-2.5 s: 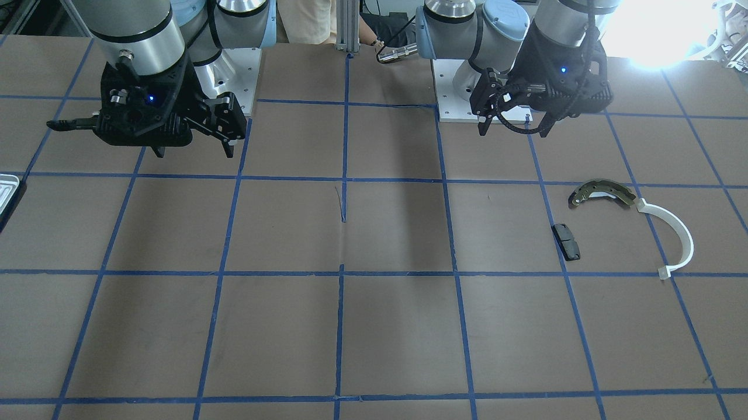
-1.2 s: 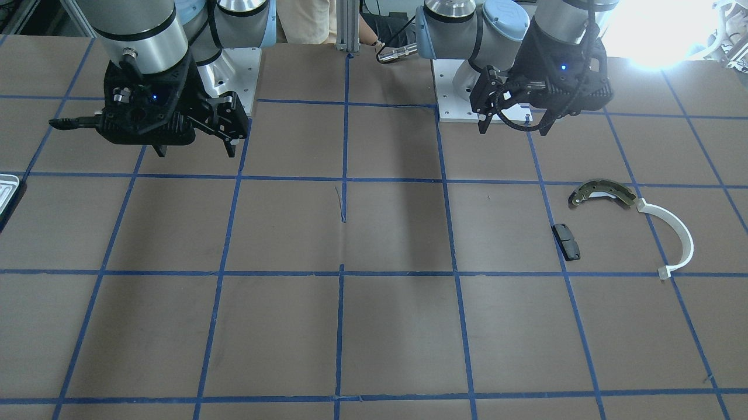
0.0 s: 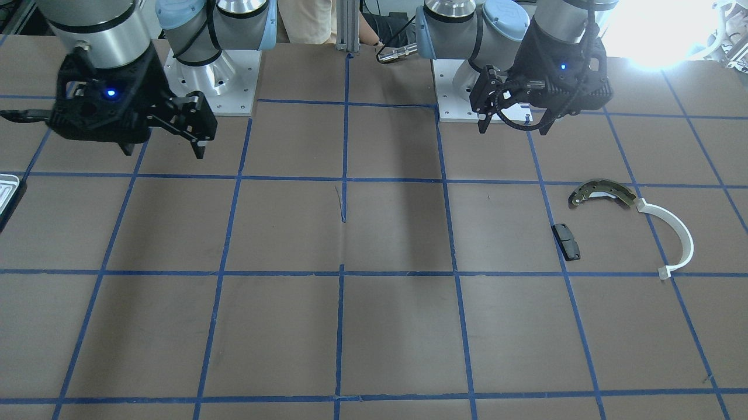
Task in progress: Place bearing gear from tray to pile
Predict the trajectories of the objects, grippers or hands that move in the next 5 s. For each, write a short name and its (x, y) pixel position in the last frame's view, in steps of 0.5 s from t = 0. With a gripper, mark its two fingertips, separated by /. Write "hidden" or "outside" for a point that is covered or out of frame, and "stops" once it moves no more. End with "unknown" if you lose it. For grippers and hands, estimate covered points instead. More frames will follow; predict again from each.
robot's right gripper: (195, 153)/(130, 150) (31, 128)/outside outside outside outside outside outside outside outside outside (119, 210)/(110, 203)

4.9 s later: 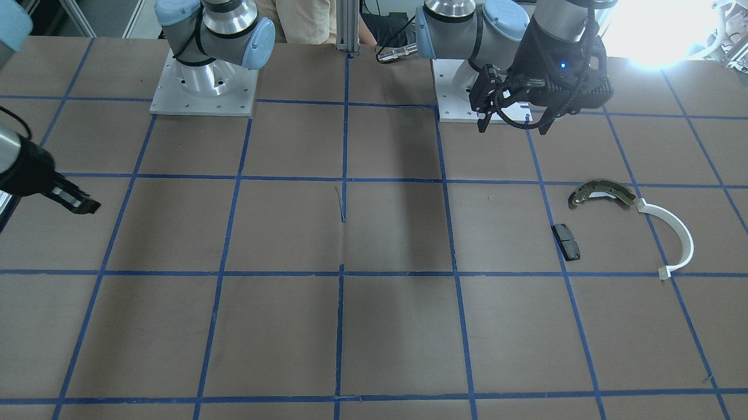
robot's left gripper: (537, 132)/(481, 130) (538, 129)/(482, 128) (538, 129)/(482, 127) (537, 130)/(482, 128) (533, 131)/(479, 130) (511, 160)/(458, 162) (436, 212)/(387, 216) (392, 247)/(348, 252) (374, 261)/(332, 266) (368, 271)/(332, 275) (357, 278)/(340, 279)
robot's right gripper: (98, 207)/(89, 200) (257, 239)/(251, 230) (344, 265)/(339, 257) (354, 271)/(347, 260) (344, 288)/(320, 256) (214, 262)/(180, 231) (25, 201)/outside outside outside outside outside

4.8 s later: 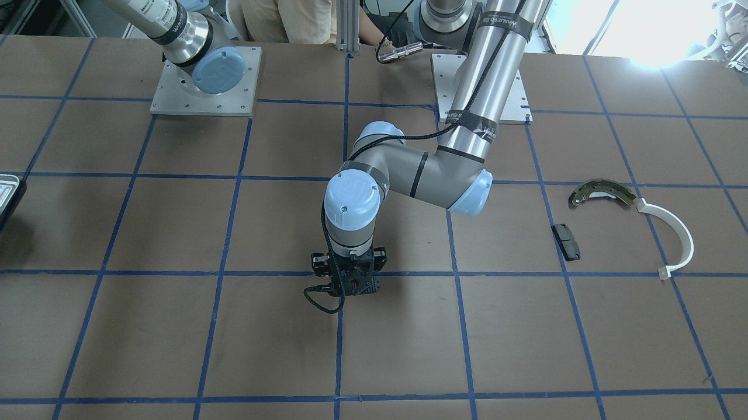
robot's left gripper: (363, 276)/(334, 278) (355, 277)/(344, 278) (409, 272)/(398, 271) (512, 272)/(501, 271) (602, 262)/(591, 261) (626, 246)/(616, 245) (639, 237)/(608, 234) (627, 229)/(582, 224) (571, 203)/(520, 205) (524, 159)/(469, 163) (515, 137)/(460, 139)

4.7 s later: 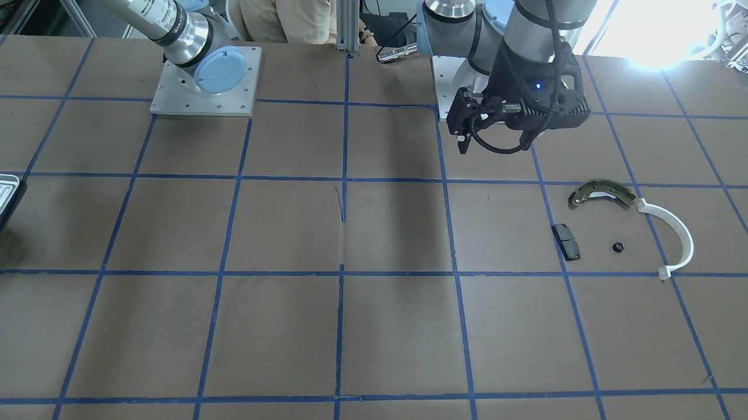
robot's left gripper: (520, 148)/(464, 151) (519, 135)/(463, 137) (536, 138)/(481, 140) (536, 137)/(481, 140) (537, 137)/(482, 140) (536, 135)/(481, 138) (538, 137)/(482, 140) (492, 180)/(441, 183) (416, 233)/(369, 242) (369, 257)/(326, 270) (359, 265)/(319, 278)
robot's right gripper: outside outside outside (65, 198)/(55, 193) (221, 228)/(213, 220) (323, 264)/(317, 257) (338, 272)/(328, 258) (266, 266)/(232, 234) (195, 162)/(144, 139) (205, 158)/(145, 156) (209, 164)/(148, 166)

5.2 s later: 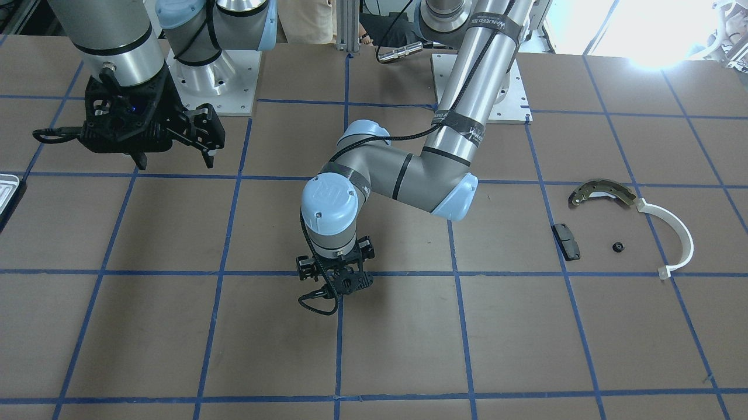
robot's left gripper: (357, 265)/(318, 278) (345, 273)/(326, 279) (341, 277)/(331, 279) (401, 279)/(390, 280) (511, 271)/(500, 270) (570, 250)/(559, 249) (595, 251)/(585, 249) (608, 248)/(599, 246) (607, 246)/(598, 244) (613, 247)/(600, 244) (621, 246)/(598, 242)

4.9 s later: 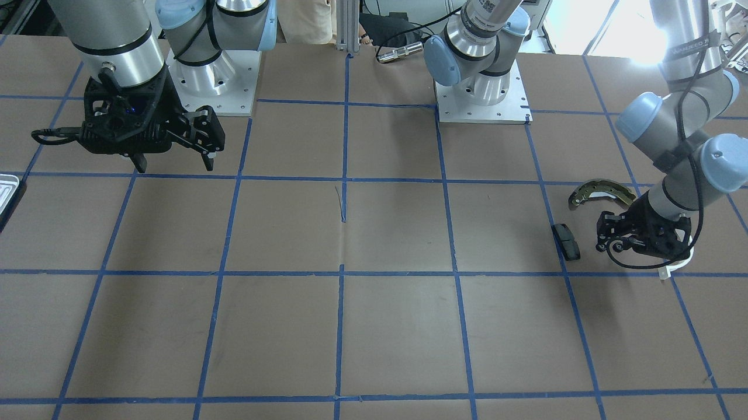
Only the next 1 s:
robot's left gripper: (621, 246)/(600, 242) (608, 237)/(565, 230) (542, 170)/(485, 170)

